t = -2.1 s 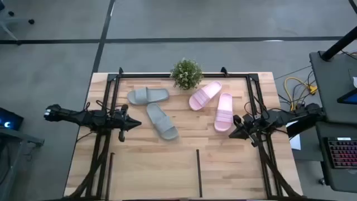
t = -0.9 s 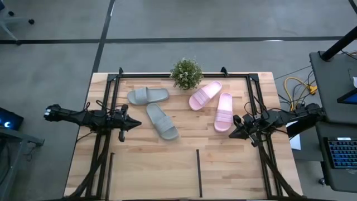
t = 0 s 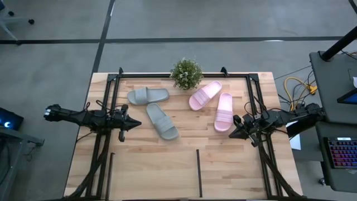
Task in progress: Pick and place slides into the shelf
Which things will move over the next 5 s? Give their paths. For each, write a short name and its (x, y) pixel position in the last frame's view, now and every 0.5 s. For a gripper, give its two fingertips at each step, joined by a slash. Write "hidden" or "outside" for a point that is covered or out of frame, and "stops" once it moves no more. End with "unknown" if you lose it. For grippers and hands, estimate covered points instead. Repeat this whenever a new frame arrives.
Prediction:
robot's left gripper: (141, 123)/(141, 123) (141, 123)/(141, 123) (141, 123)/(141, 123) (141, 122)/(141, 122) (138, 112)/(138, 112) (139, 108)/(139, 110) (132, 99)/(132, 102) stops
robot's right gripper: (229, 137)/(229, 137) (229, 137)/(229, 137) (229, 137)/(229, 137) (229, 137)/(229, 137) (226, 114)/(226, 114) (226, 114)/(226, 112) (230, 111)/(228, 108) (234, 104)/(234, 99) (230, 108)/(232, 103) (233, 109)/(236, 104) (232, 107)/(235, 102)

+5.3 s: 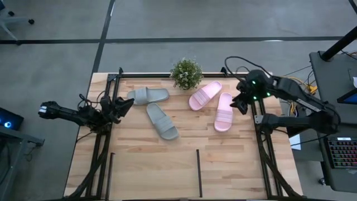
robot's right gripper: (229, 105)/(232, 101) (223, 102)/(225, 100) (222, 104)/(223, 101) (222, 108)/(223, 105) (225, 113)/(225, 110) (226, 116)/(226, 113) (224, 116)/(225, 113) (224, 116)/(224, 115) (225, 116)/(225, 116) (225, 115)/(225, 115) (224, 110)/(224, 110)

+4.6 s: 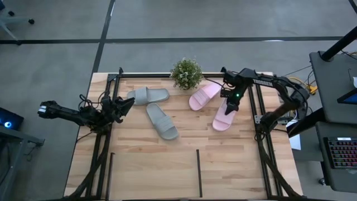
pink slide sandal: (225, 112) (224, 106) (220, 99) (218, 102) (215, 104) (211, 109) (208, 114) (204, 120) (197, 128) (189, 139) (184, 152)
robot's right gripper: (225, 115)/(225, 115) (224, 107)/(224, 107) (222, 102)/(222, 102) (219, 103)/(219, 103) (217, 107)/(217, 107) (214, 112)/(214, 112) (211, 116)/(211, 116) (208, 122)/(208, 122) (202, 131)/(202, 131) (193, 143)/(193, 143) (185, 158)/(185, 158)

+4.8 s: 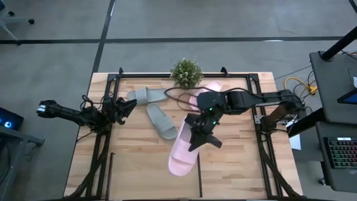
pink slide sandal: (185, 146) (182, 160) (183, 167) (183, 171) (184, 174) (185, 176) (186, 179) (186, 179) (185, 177) stops
robot's right gripper: (189, 151)/(189, 151) (184, 165)/(184, 165) (185, 173)/(185, 173) (185, 174)/(185, 174) (185, 176)/(185, 176) (188, 181)/(188, 181) (188, 184)/(188, 184) (188, 184)/(188, 184) (188, 181)/(188, 181) stops

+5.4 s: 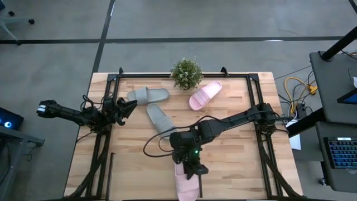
robot's right gripper: (188, 180)/(186, 178) (185, 177)/(183, 173) (182, 172)/(180, 168) (174, 164)/(172, 160) (167, 155)/(166, 154) (169, 151)/(169, 151) (174, 151)/(174, 151) (175, 151)/(175, 151) (170, 149)/(170, 149) (155, 123)/(155, 123) (170, 95)/(170, 95)

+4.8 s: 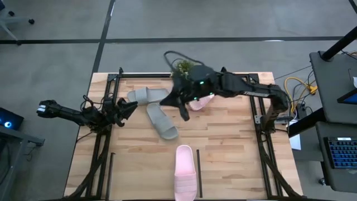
robot's right gripper: (160, 104)/(160, 104) (183, 96)/(183, 96) (199, 98)/(199, 98) (207, 94)/(208, 93) (204, 94)/(209, 91) (204, 94)/(208, 91) (205, 97)/(210, 95) (204, 96)/(208, 94) (202, 99)/(206, 96) stops

